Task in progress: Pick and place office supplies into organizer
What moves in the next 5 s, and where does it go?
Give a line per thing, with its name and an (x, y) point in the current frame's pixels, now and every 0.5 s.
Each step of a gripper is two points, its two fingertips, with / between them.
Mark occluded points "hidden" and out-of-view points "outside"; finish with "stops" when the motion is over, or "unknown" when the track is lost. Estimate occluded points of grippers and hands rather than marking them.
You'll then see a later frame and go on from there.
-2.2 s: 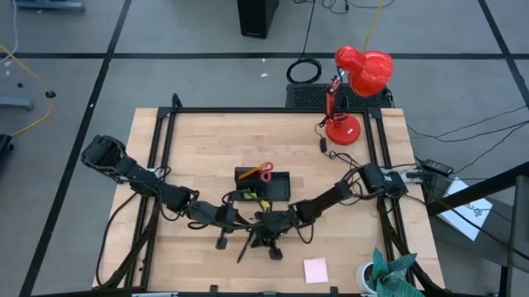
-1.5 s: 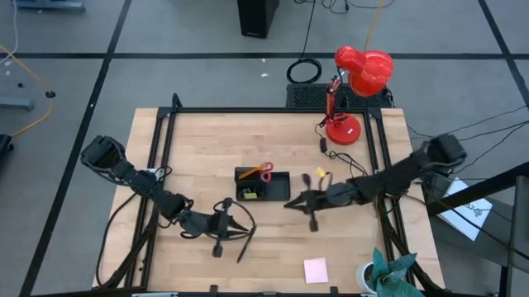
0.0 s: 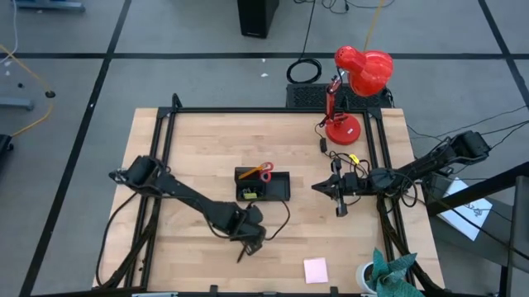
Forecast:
black pen: (246, 246) (246, 246) (245, 246) (243, 245) hidden hidden hidden (250, 176) stops
robot's left gripper: (248, 226)/(253, 235) (247, 228)/(254, 240) (246, 226)/(253, 236) (242, 221)/(246, 230) (240, 229)/(241, 233) (247, 231)/(247, 232) (266, 224)/(266, 225) (278, 197)/(278, 198) (260, 172)/(260, 174) stops

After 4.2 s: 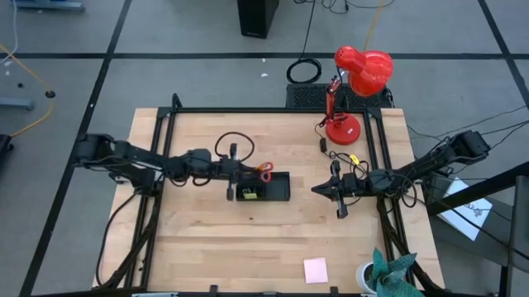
pink sticky note pad: (316, 270) (316, 270) (316, 270) (316, 270) (316, 270) (316, 270) (316, 270) (316, 270) (316, 270) (305, 258) (296, 249)
pink sticky note pad: (316, 271) (316, 271) (316, 271) (316, 271) (316, 271) (316, 271) (316, 271) (316, 271) (316, 271) (306, 260) (298, 250)
robot's left gripper: (259, 172)/(259, 174) (261, 173)/(261, 174) (261, 174)/(261, 176) (260, 172)/(260, 179) (251, 166)/(250, 177) (239, 223)/(239, 224) (244, 237)/(244, 238) stops
robot's right gripper: (312, 189)/(312, 189) (312, 188)/(312, 188) (311, 189)/(311, 189) (311, 190)/(311, 190) (311, 190)/(311, 190) (311, 191)/(311, 191) (314, 208)/(314, 208) (319, 258)/(319, 258) (320, 279)/(320, 279) (308, 267)/(308, 267) (291, 251)/(291, 251)

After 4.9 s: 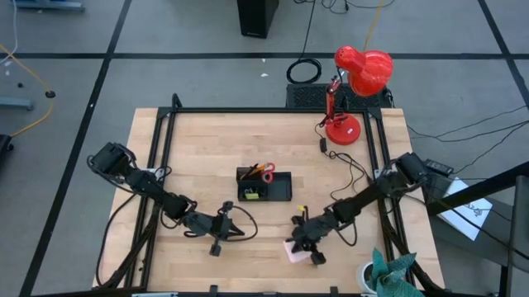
pink sticky note pad: (297, 249) (295, 248) (292, 244) (288, 239) (286, 237) (286, 237) (286, 237) (286, 237) (281, 243) (272, 247) (272, 247)
pink sticky note pad: (298, 250) (296, 249) (295, 249) (295, 248) (294, 247) (294, 247) (294, 247) (294, 247) (293, 252) (285, 261) (286, 260)
robot's left gripper: (245, 235)/(245, 235) (245, 235)/(244, 237) (245, 235)/(244, 237) (244, 235)/(243, 237) (244, 235)/(243, 237) (241, 241)/(240, 244) (241, 241)/(241, 243) (241, 241)/(241, 243) (241, 241)/(241, 243) (241, 241)/(241, 243) (246, 254)/(245, 256)
robot's right gripper: (293, 250)/(293, 250) (297, 259)/(297, 259) (297, 252)/(297, 252) (286, 246)/(286, 246) (288, 248)/(287, 246) (290, 236)/(288, 227) (297, 232)/(295, 227) (303, 227)/(303, 226) (292, 241)/(292, 240) (284, 250)/(284, 250) (286, 241)/(286, 241)

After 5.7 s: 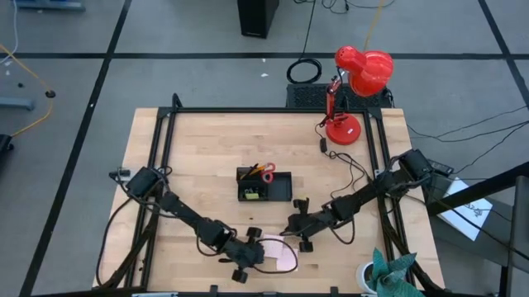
pink sticky note pad: (273, 246) (273, 245) (274, 243) (275, 243) (275, 243) (272, 239) (268, 234) (266, 229) (269, 223) (275, 221) (278, 221)
robot's left gripper: (264, 261)/(263, 263) (264, 250)/(263, 252) (261, 257)/(260, 259) (264, 251)/(261, 257) (270, 246)/(264, 256) (270, 242)/(265, 250) (268, 245)/(268, 245) (267, 232)/(266, 232) (269, 225)/(269, 225) (277, 222)/(277, 222) (279, 223)/(279, 223)
robot's right gripper: (285, 230)/(285, 230) (283, 237)/(283, 237) (282, 237)/(282, 237) (282, 234)/(282, 234) (282, 235)/(282, 235) (281, 238)/(281, 238) (281, 238)/(281, 238) (281, 226)/(281, 223) (286, 233)/(286, 222) (284, 230)/(284, 218) (282, 221)/(282, 219)

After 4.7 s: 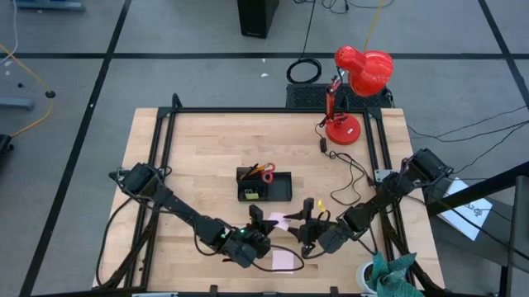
pink sticky note pad: (278, 221) (279, 221) (278, 206) (277, 193) stops
robot's left gripper: (279, 222)/(279, 222) (279, 222)/(279, 223) (257, 222)/(259, 227) (240, 237)/(245, 242) (224, 236)/(229, 244) (220, 239)/(225, 246) stops
robot's right gripper: (283, 227)/(284, 217) (282, 219)/(282, 219) (282, 210)/(282, 210) (282, 193)/(282, 193) (279, 183)/(279, 182) (280, 180)/(280, 180) (281, 183)/(281, 183) (281, 185)/(281, 185) (280, 195)/(280, 194) (280, 200)/(280, 192) (280, 202)/(281, 193)

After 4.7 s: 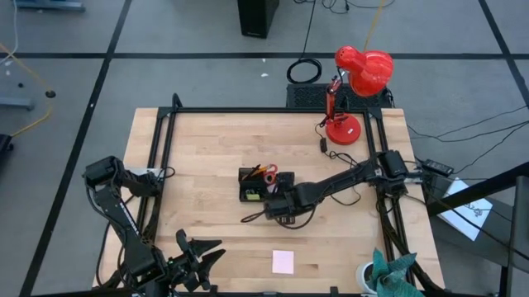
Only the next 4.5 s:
robot's right gripper: (279, 199)/(279, 190) (277, 205)/(277, 198) (280, 211)/(280, 211) (280, 206)/(280, 206) (278, 208)/(278, 208) (276, 200)/(276, 200) (275, 203)/(275, 203) (287, 171)/(287, 171) (293, 152)/(293, 152) (288, 157)/(288, 157)

